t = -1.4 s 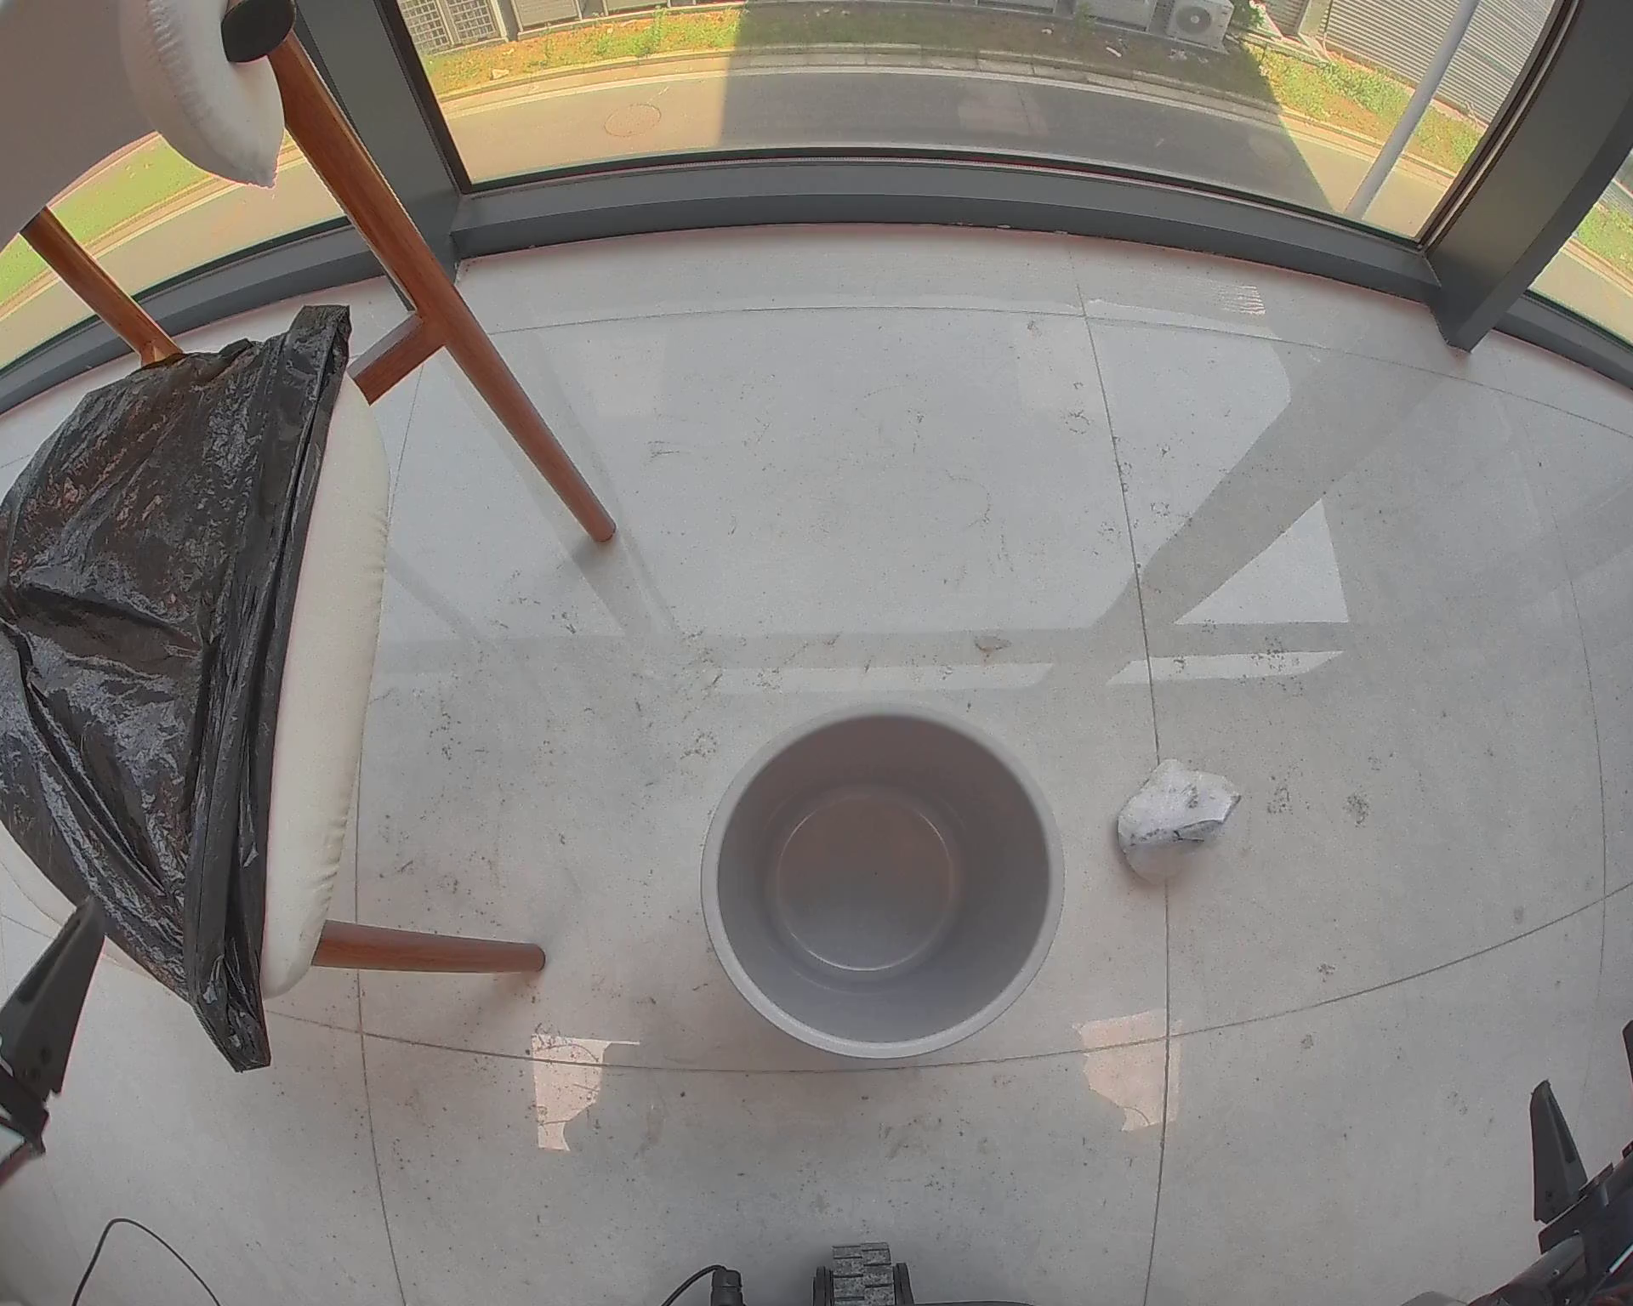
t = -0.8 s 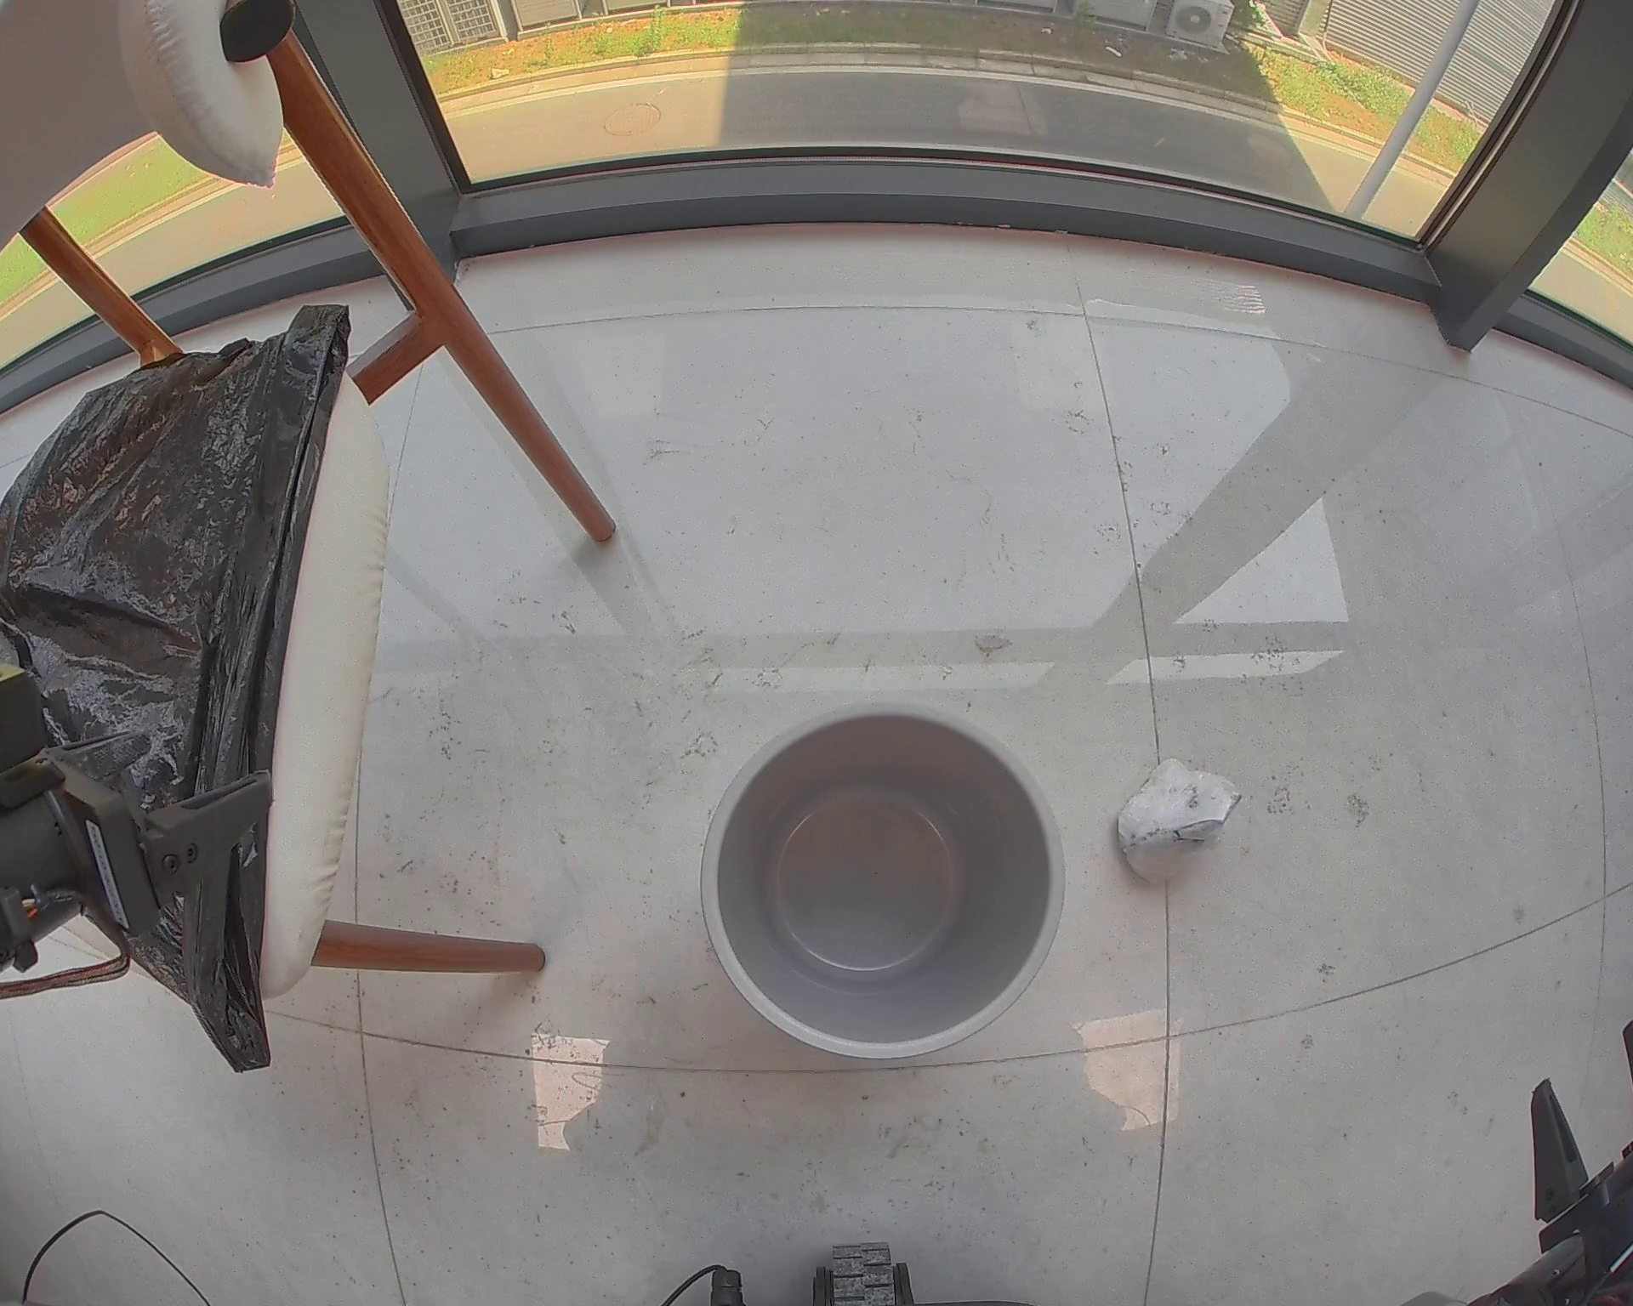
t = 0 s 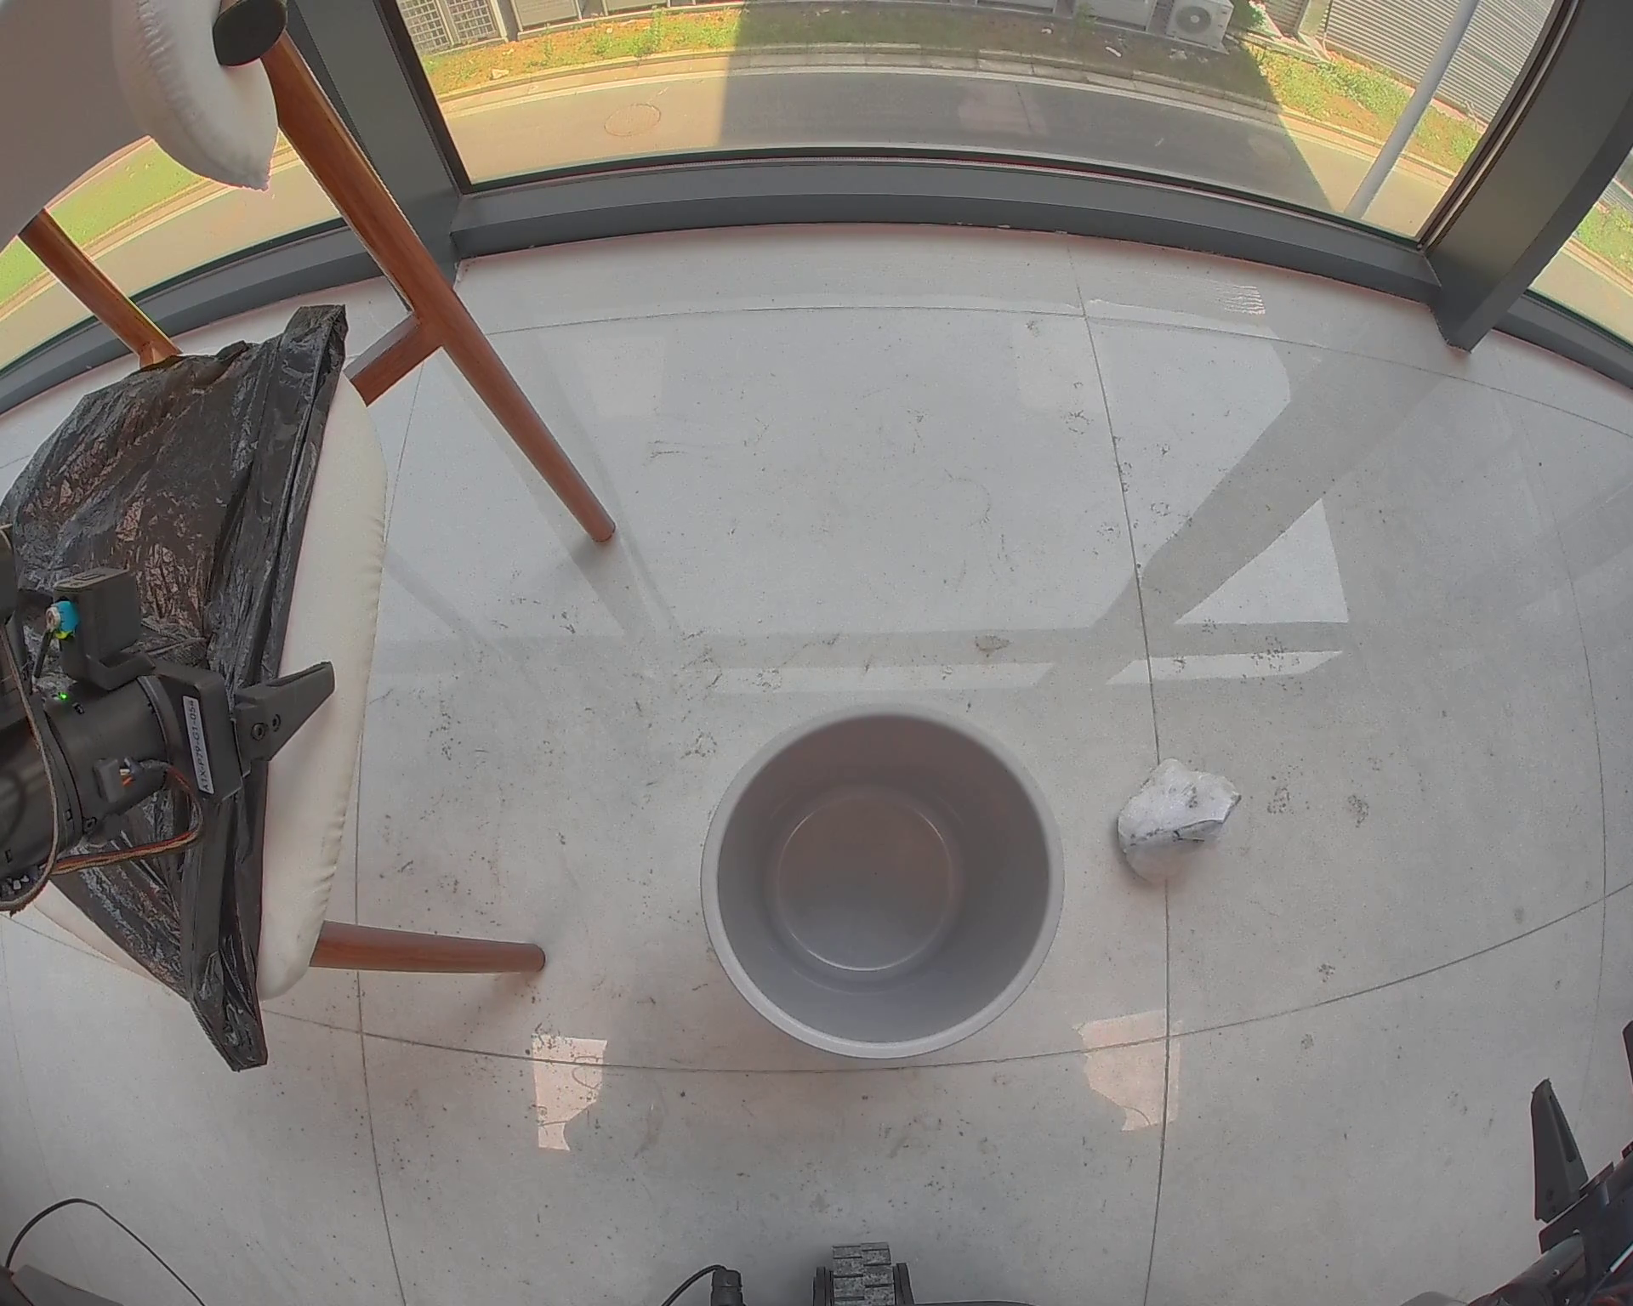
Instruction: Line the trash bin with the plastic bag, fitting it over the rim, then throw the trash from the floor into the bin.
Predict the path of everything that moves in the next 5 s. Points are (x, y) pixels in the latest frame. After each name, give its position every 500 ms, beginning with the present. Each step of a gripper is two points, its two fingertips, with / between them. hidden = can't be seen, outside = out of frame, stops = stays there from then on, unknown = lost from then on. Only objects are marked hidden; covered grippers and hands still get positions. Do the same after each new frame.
black plastic bag: (158, 653) (173, 664) (187, 675) (202, 693) (214, 743) (170, 589) (158, 548) (307, 548) (640, 610) (1051, 676) (1191, 730)
white chair with wooden legs: (207, 525) (222, 525) (238, 524) (244, 523) (215, 525) stops
robot's left gripper: (193, 661)/(315, 679) (236, 657)/(267, 660) (275, 681)/(290, 680) (349, 646)/(355, 633) (325, 552)/(325, 539) (98, 623)/(76, 602) outside (344, 353)/(334, 345) (777, 263)/(771, 240) (1337, 632)/(1357, 621) (1350, 772)/(1368, 768)

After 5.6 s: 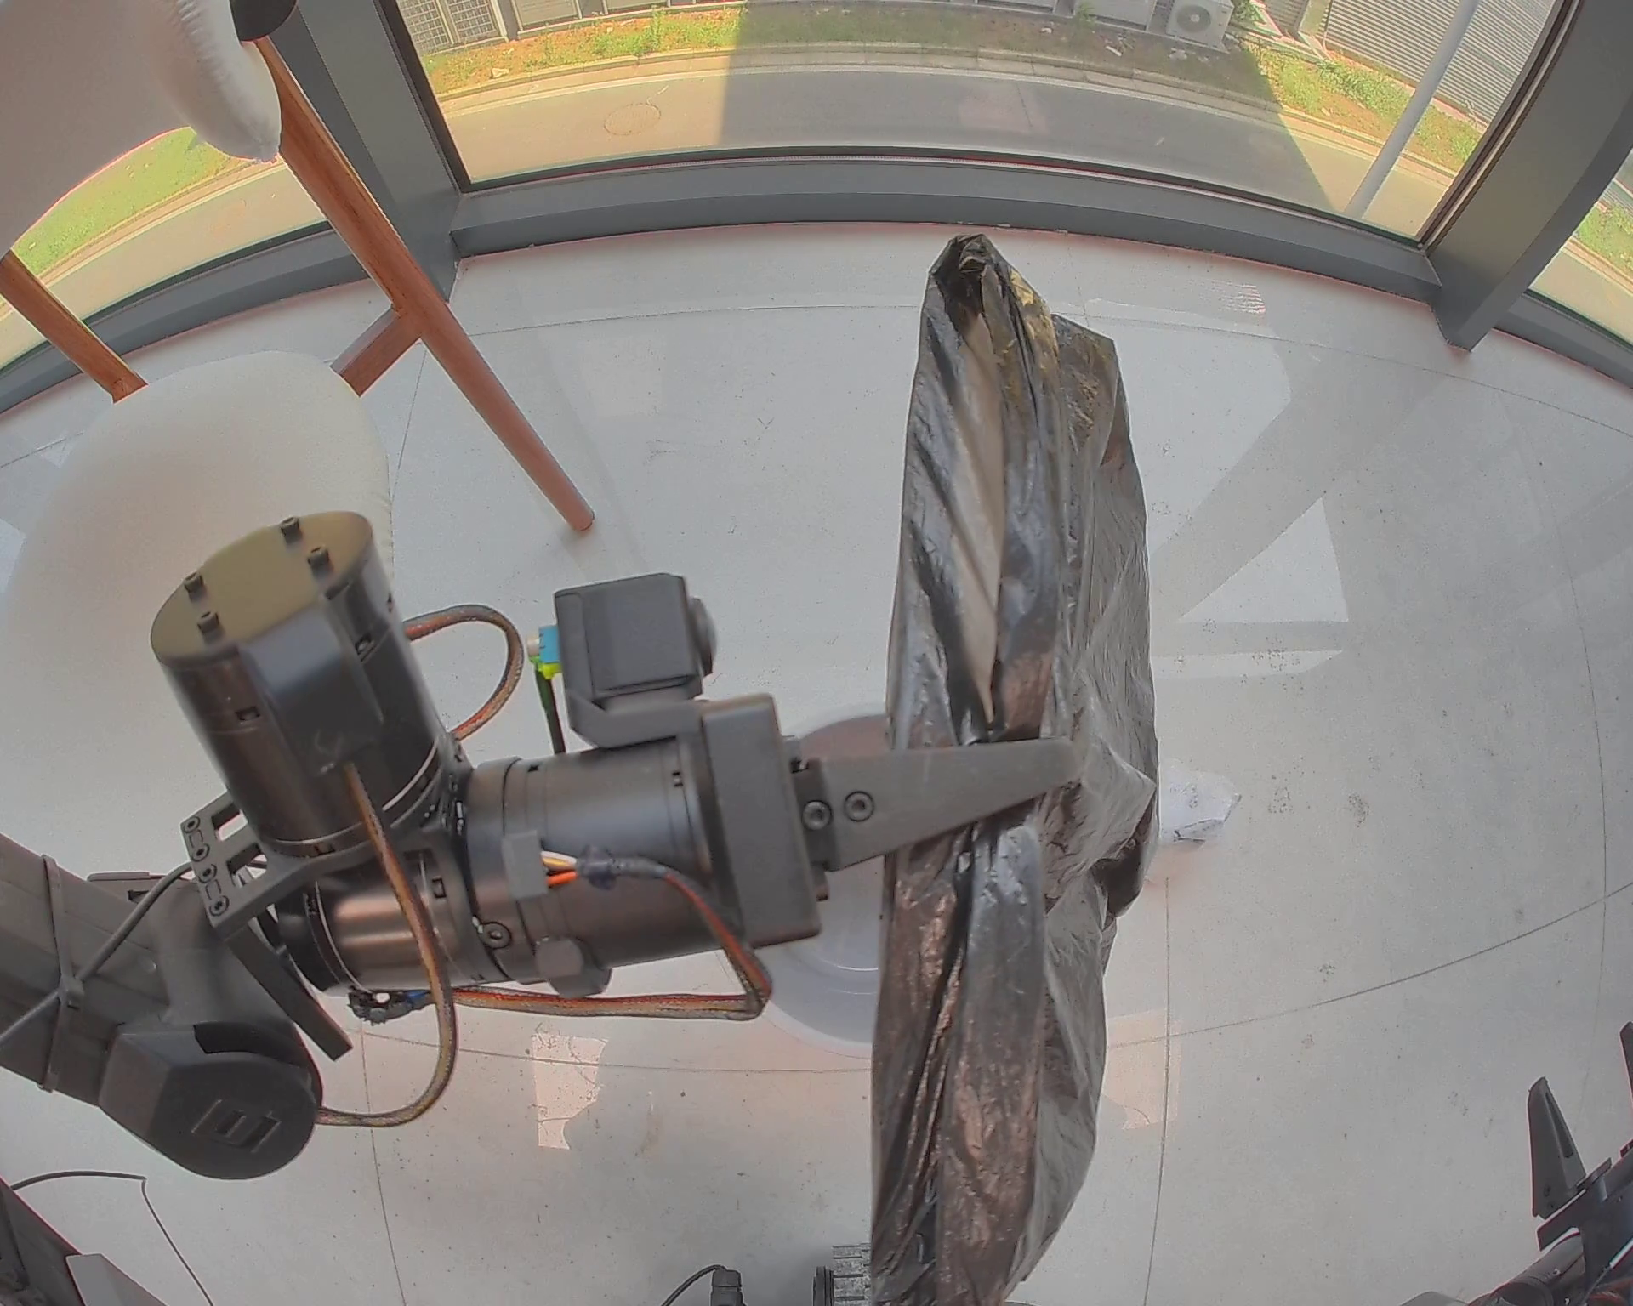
black plastic bag: (1005, 753) (855, 727) (777, 784) (729, 864) (624, 788) (675, 755) (789, 809) (863, 852) (882, 864) (884, 866) (898, 871)
robot's left gripper: (1051, 747)/(1061, 743) (839, 735)/(845, 730) (755, 821)/(761, 824) (658, 939)/(664, 942) (521, 966)/(524, 974) (618, 925)/(624, 933) (747, 941)/(756, 951) (878, 958)/(888, 967) (886, 972)/(897, 982) stops
robot's right gripper: (1537, 1088)/(1622, 1037) (1535, 1089)/(1621, 1038) (1531, 1090)/(1617, 1039) (1531, 1090)/(1617, 1039) (1528, 1091)/(1615, 1040) (1529, 1091)/(1615, 1040) (1532, 1087)/(1620, 1039) (1593, 1025)/outside (1474, 802)/(1497, 816) (993, 817)/(1114, 841) (973, 823)/(1101, 835)

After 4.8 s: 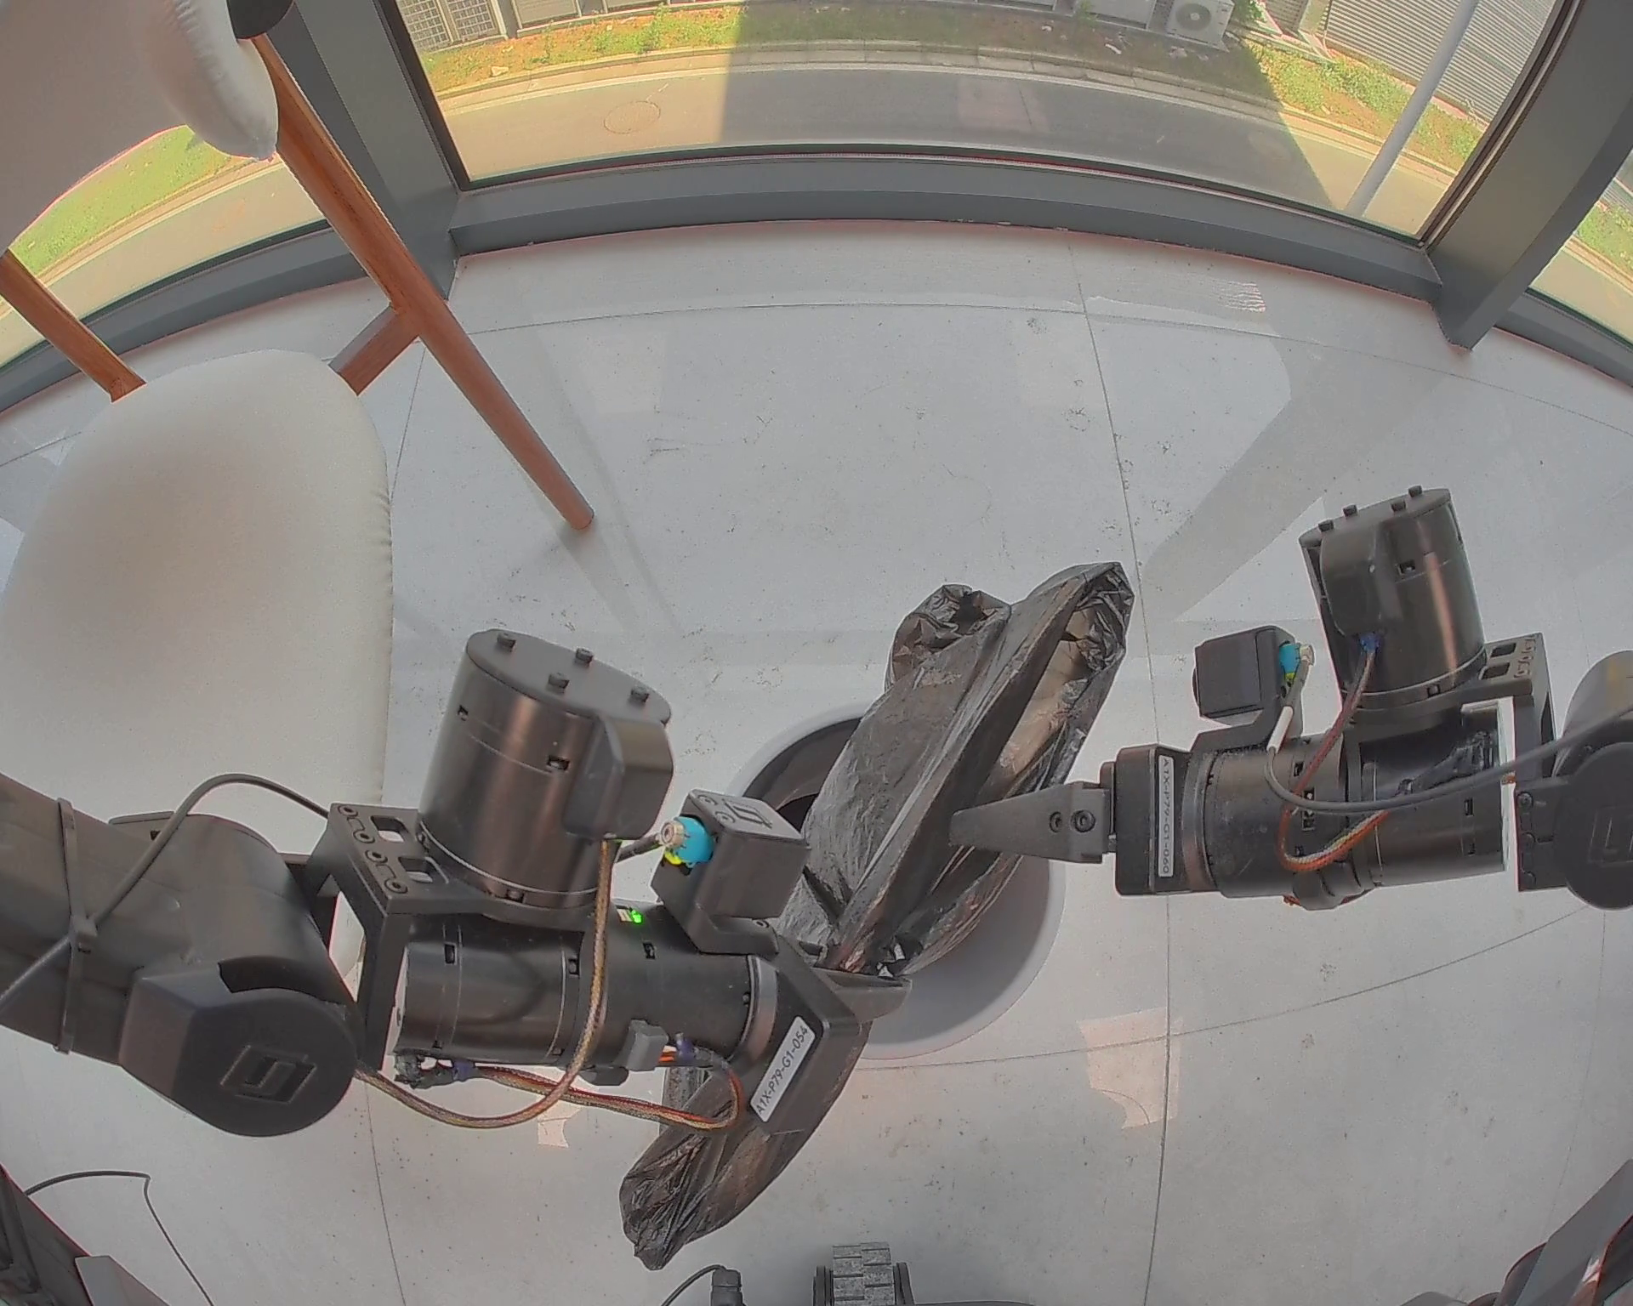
black plastic bag: (885, 867) (917, 876) (948, 884) (980, 893) (990, 895) (985, 885) (978, 868) (970, 844) (962, 821) (942, 816) (912, 825)
robot's left gripper: (888, 976)/(897, 985) (890, 972)/(899, 980) (905, 954)/(915, 963) (1022, 966)/(1032, 974) (984, 971)/(1106, 1043) (982, 947)/(1121, 1009) (1017, 986)/(1023, 989) (883, 824)/(889, 826) (826, 711)/(833, 712) (803, 693)/(810, 693) (755, 726)/(762, 728)
robot's right gripper: (961, 838)/(1091, 846) (962, 785)/(1071, 794) (1017, 823)/(1023, 823) (1101, 810)/(1106, 810) (1116, 826)/(1121, 825) (1114, 824)/(1119, 824) (1116, 824)/(1121, 823) (1130, 790)/(1135, 789) (1098, 715)/(1102, 714) (1072, 693)/(1125, 683) (1086, 761)/(1178, 730)

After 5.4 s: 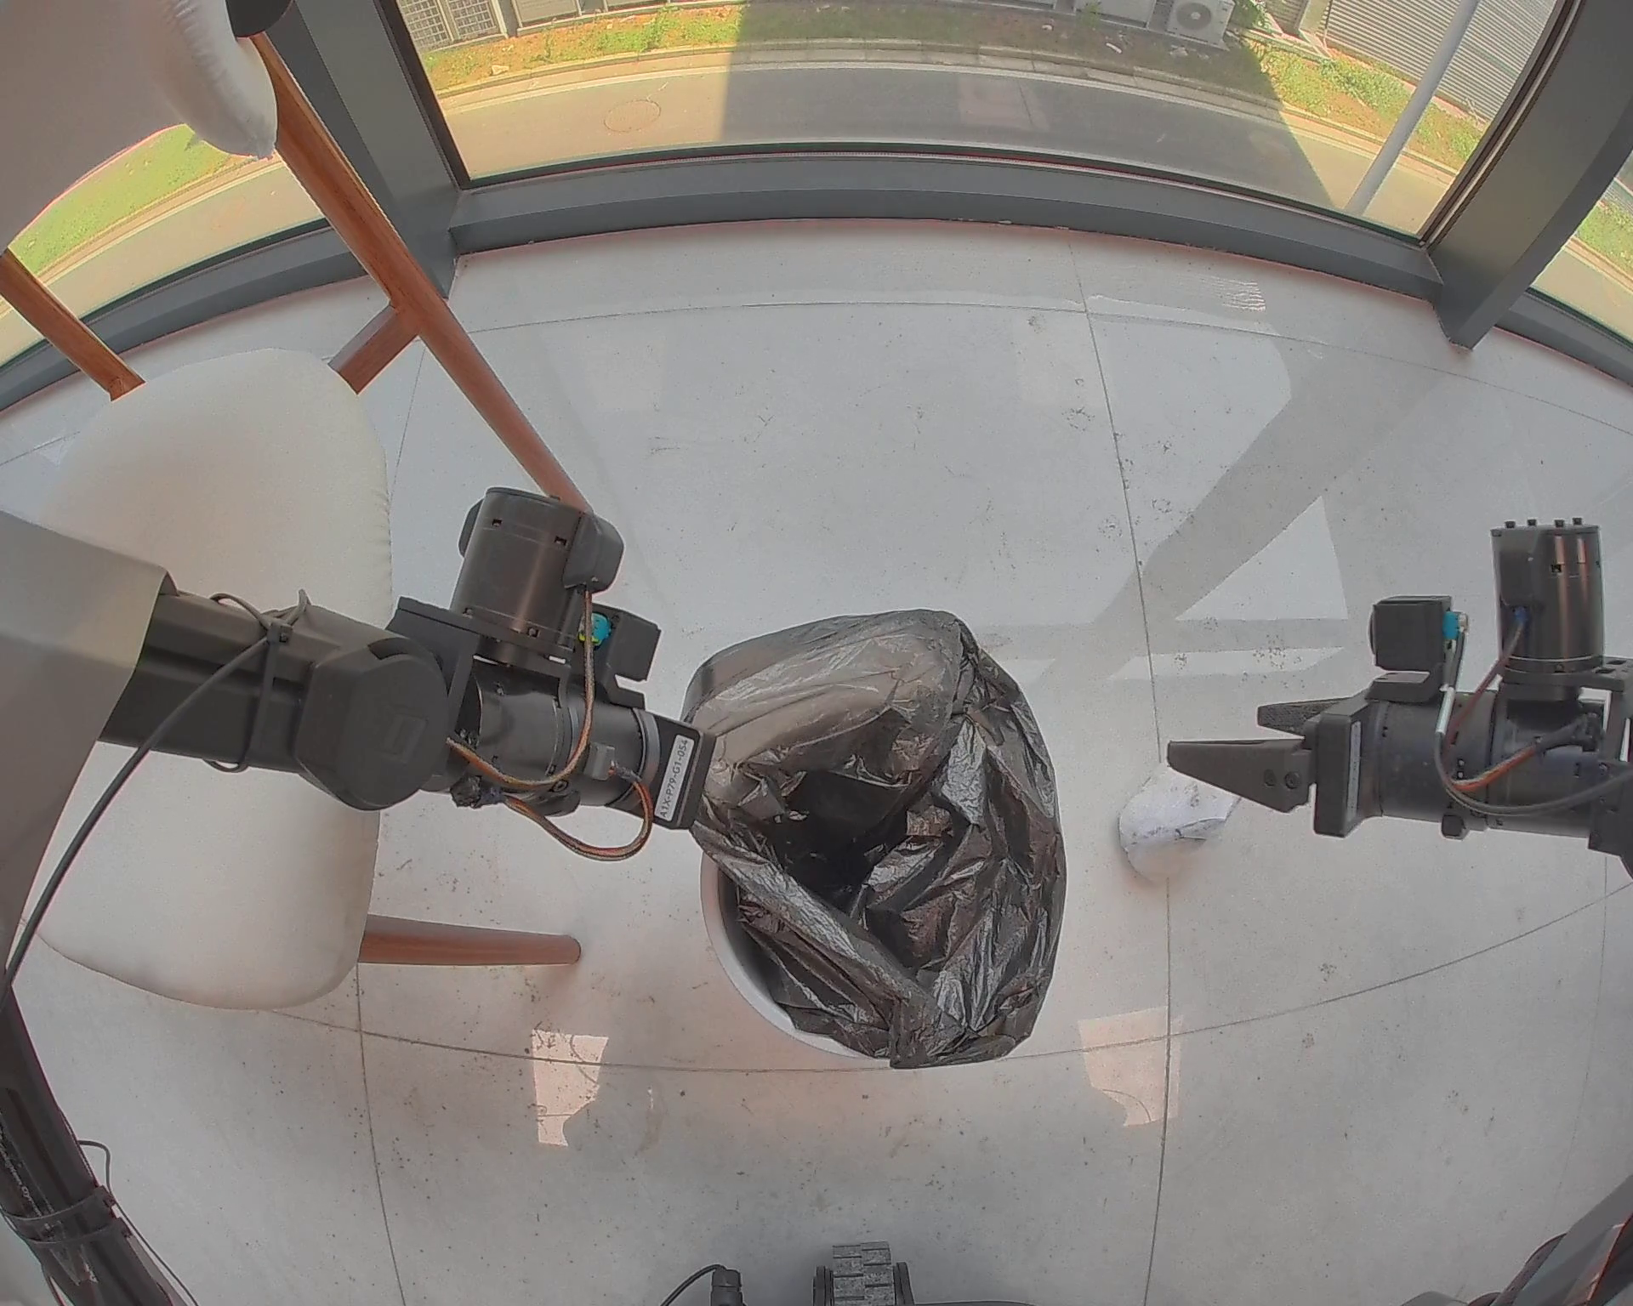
black plastic bag: (888, 832) (890, 845) (893, 849) (893, 850) (893, 851) (893, 852) (893, 855) (893, 855) (892, 855) (887, 858) (884, 866)
robot's left gripper: (687, 762)/(693, 764) (612, 799)/(740, 853) (695, 920)/(857, 924) (765, 986)/(925, 976) (856, 942)/(883, 939) (774, 964)/(782, 964) (713, 992)/(720, 992) (711, 930)/(868, 912) (786, 942)/(871, 926) (804, 939)/(811, 938) (681, 1008)/(688, 1008)
robot's right gripper: (1175, 761)/(1261, 725) (1259, 805)/(1337, 758) (1296, 785)/(1371, 740) (1302, 782)/(1377, 738) (1302, 774)/(1377, 730) (1313, 770)/(1387, 726) (1312, 775)/(1384, 726) (1318, 797)/(1390, 745) stops

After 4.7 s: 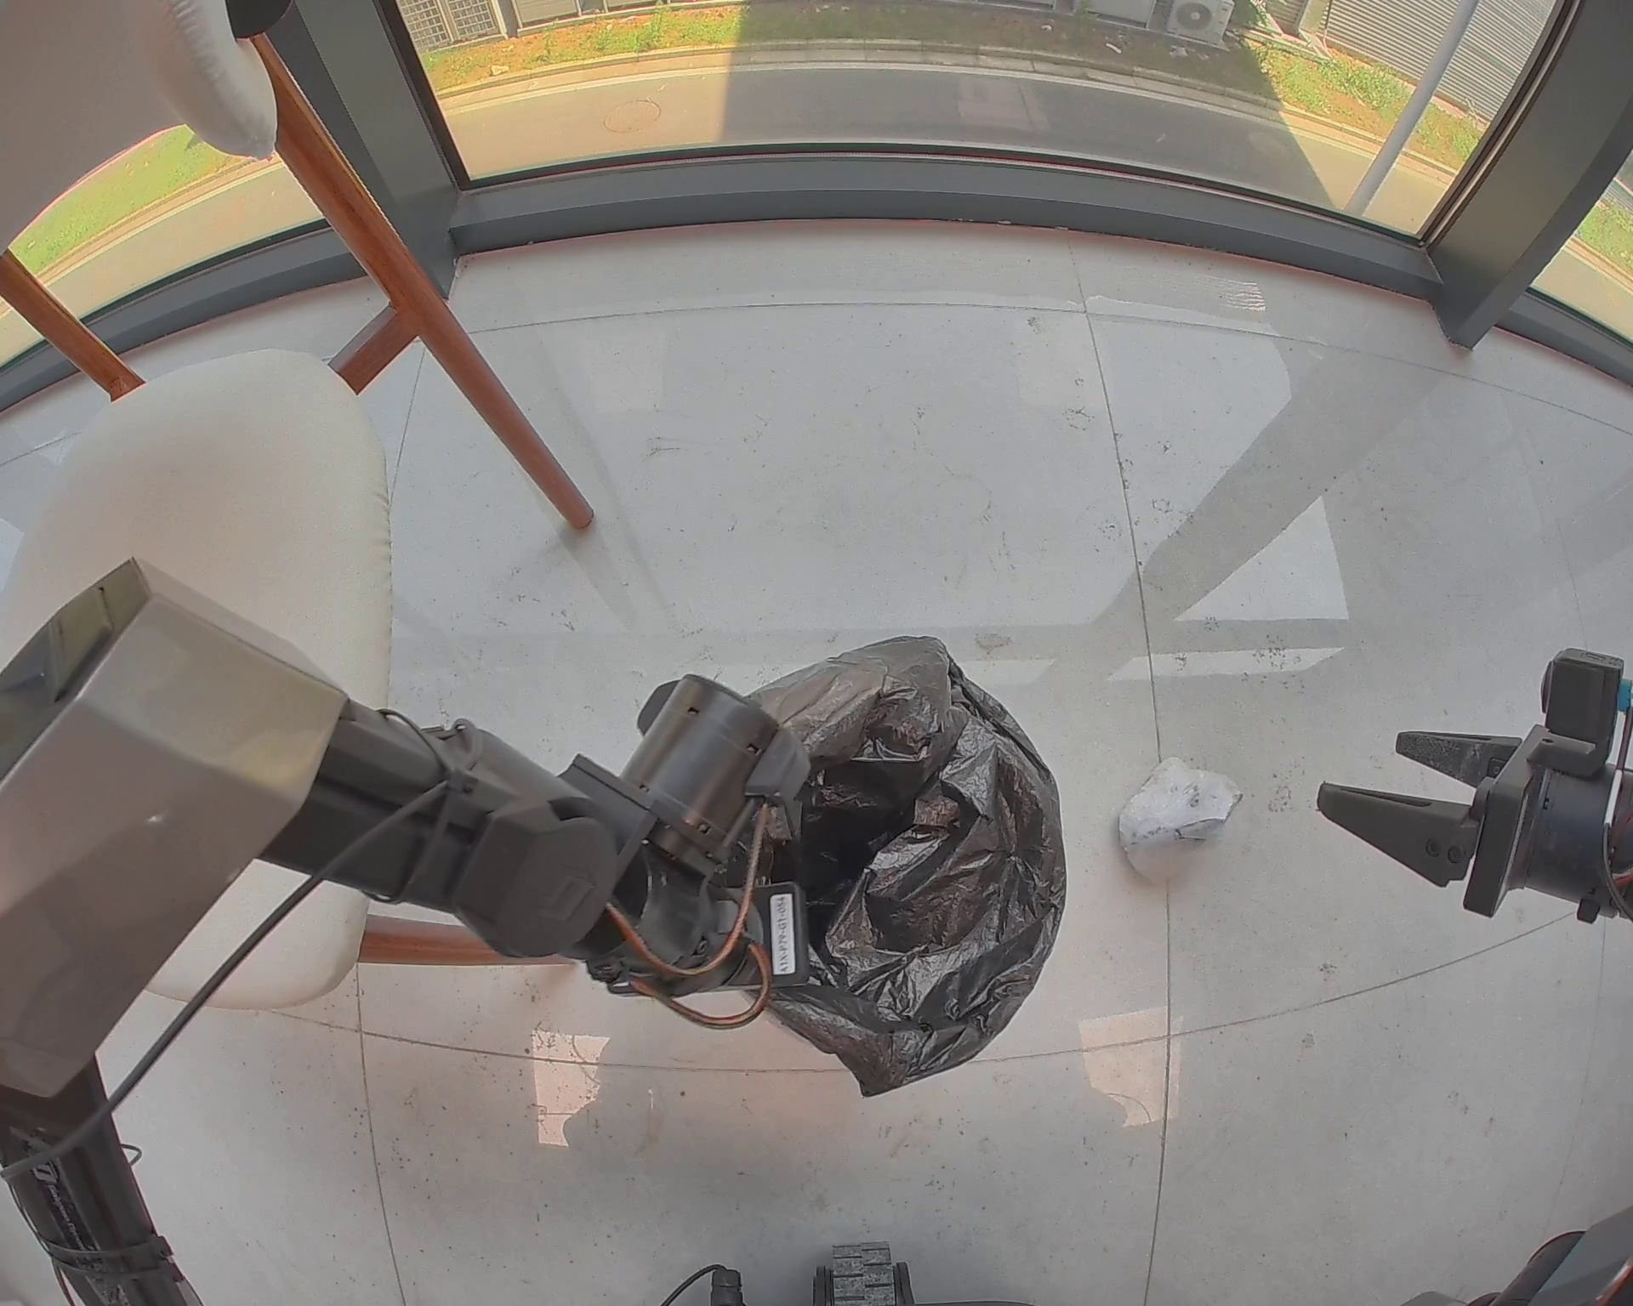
crumpled white trash: (1174, 816) (1174, 816) (1174, 816) (1174, 816) (1174, 816) (1174, 816) (1173, 817) (1167, 816) (1144, 788) (1122, 761) (1040, 798)
robot's left gripper: (750, 962)/(757, 961) (671, 1013)/(678, 1013) (591, 1027)/(735, 1025) (588, 977)/(755, 974) (663, 799)/(853, 773) (642, 673)/(821, 627) (645, 656)/(824, 607) (606, 580)/(770, 509) (601, 574)/(764, 502) (619, 593)/(783, 527) (628, 565)/(791, 494)
robot's right gripper: (1324, 804)/(1399, 753) (1328, 807)/(1404, 757) (1331, 818)/(1406, 768) (1345, 804)/(1427, 780) (1261, 790)/(1347, 789) (1190, 799)/(1271, 828) (1166, 808)/(1241, 848) (1187, 808)/(1204, 817) (1222, 772)/(1228, 775) (1191, 716)/(1199, 720) (988, 786)/(1007, 787)

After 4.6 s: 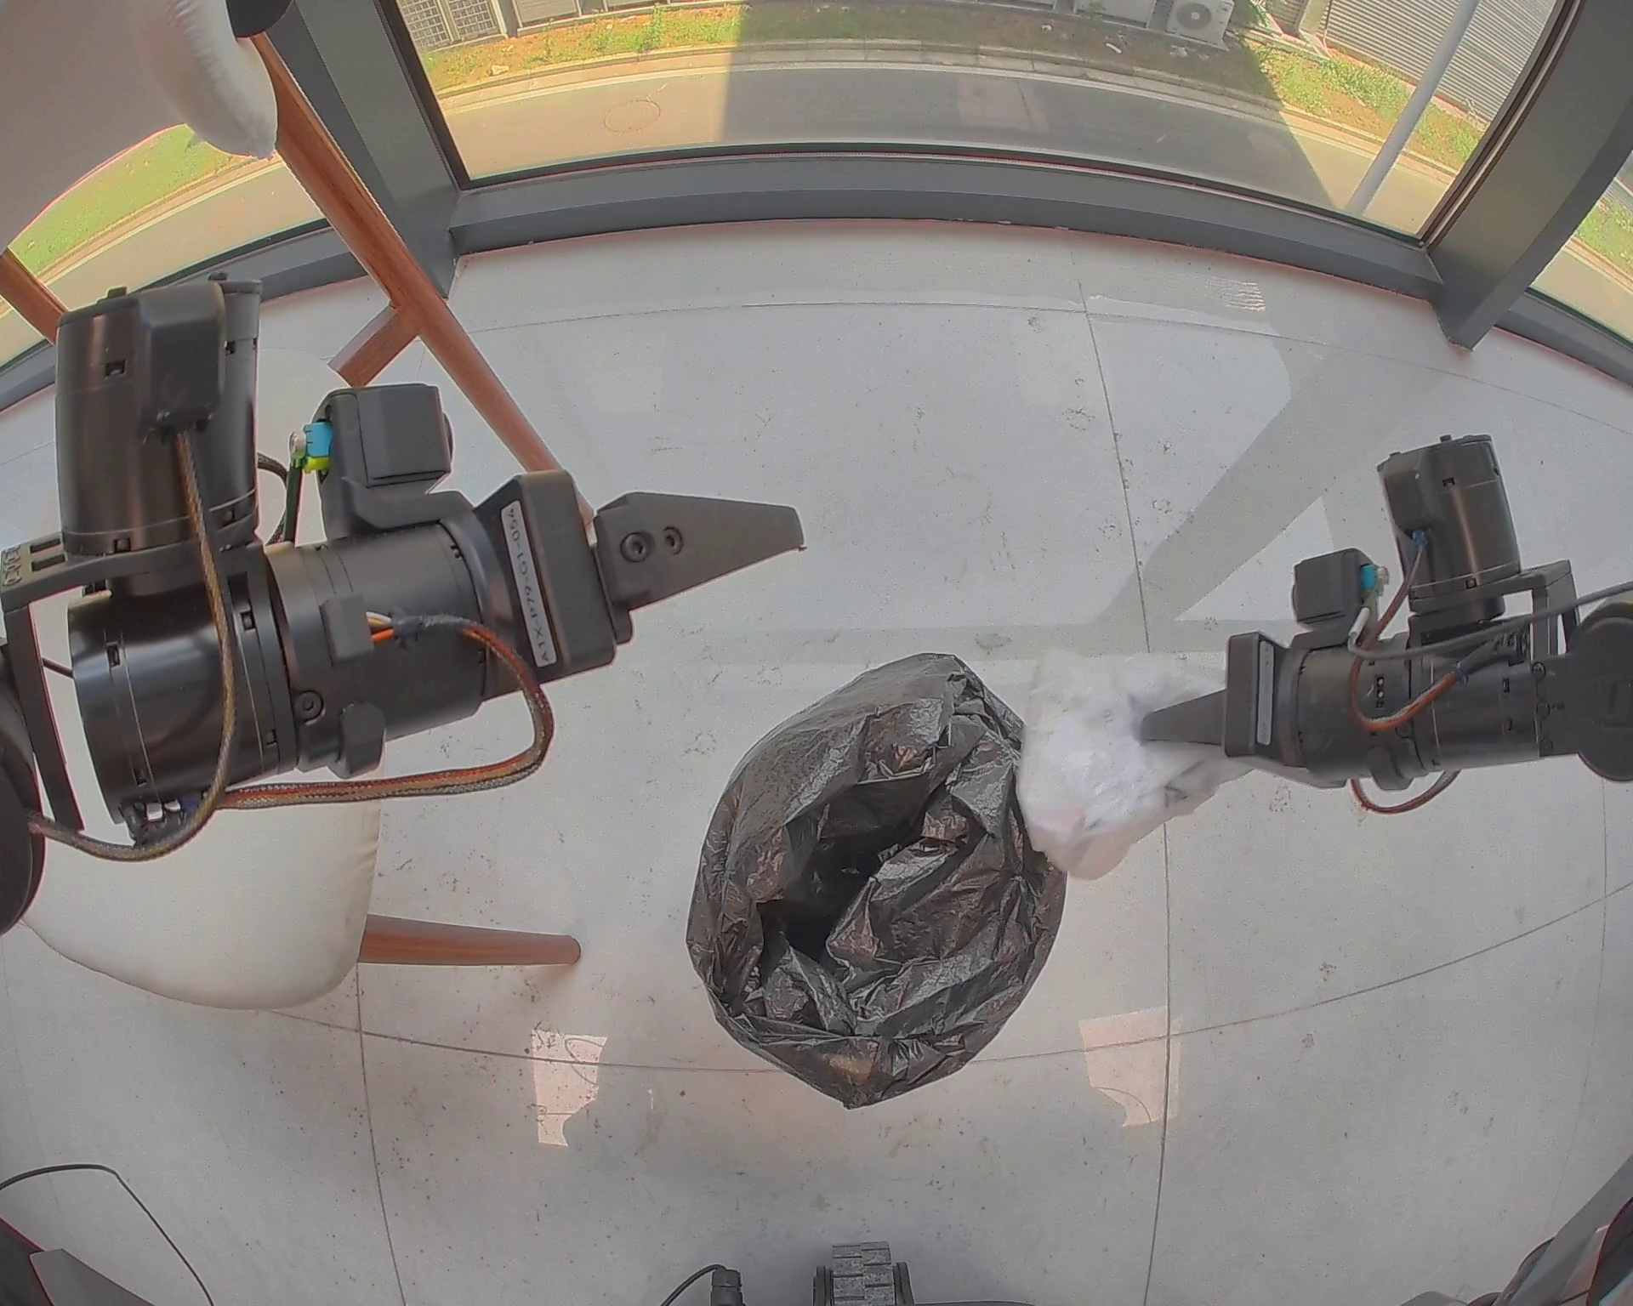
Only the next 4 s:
crumpled white trash: (1118, 755) (1020, 808) (923, 862) (903, 875) stops
robot's left gripper: (621, 592)/(785, 526) (628, 567)/(791, 497) (591, 602)/(744, 537) (198, 632)/(265, 554) (31, 1015)/(89, 1003) (38, 1088)/(145, 1131) (90, 1106)/(204, 1165) (81, 1104)/(196, 1160) unknown
robot's right gripper: (1150, 736)/(1159, 739) (959, 789)/(1017, 791) (1182, 667)/(1284, 715) (1534, 744)/(1584, 790) (1560, 1027)/(1630, 995) (1545, 1068)/(1631, 1028) (1518, 1103)/(1606, 1040) (1537, 1093)/(1623, 1035) unknown

